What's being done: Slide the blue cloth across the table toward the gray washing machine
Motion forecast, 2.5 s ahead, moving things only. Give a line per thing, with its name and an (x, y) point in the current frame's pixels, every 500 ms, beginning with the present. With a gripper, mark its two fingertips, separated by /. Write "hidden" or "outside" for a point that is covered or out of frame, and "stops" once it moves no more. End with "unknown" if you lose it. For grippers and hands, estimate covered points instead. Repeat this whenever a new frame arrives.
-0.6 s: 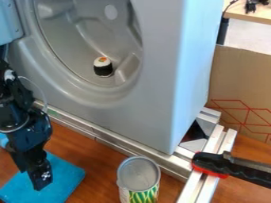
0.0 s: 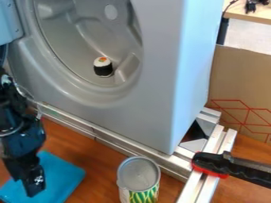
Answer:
blue cloth: (43, 183) (43, 183) (57, 166) (71, 151) (72, 156) (72, 156)
black robot gripper: (15, 180)/(31, 196) (20, 186)/(38, 199) (39, 167)/(54, 180) (56, 147)/(69, 160) (51, 149)/(66, 164) (42, 147)/(58, 163)

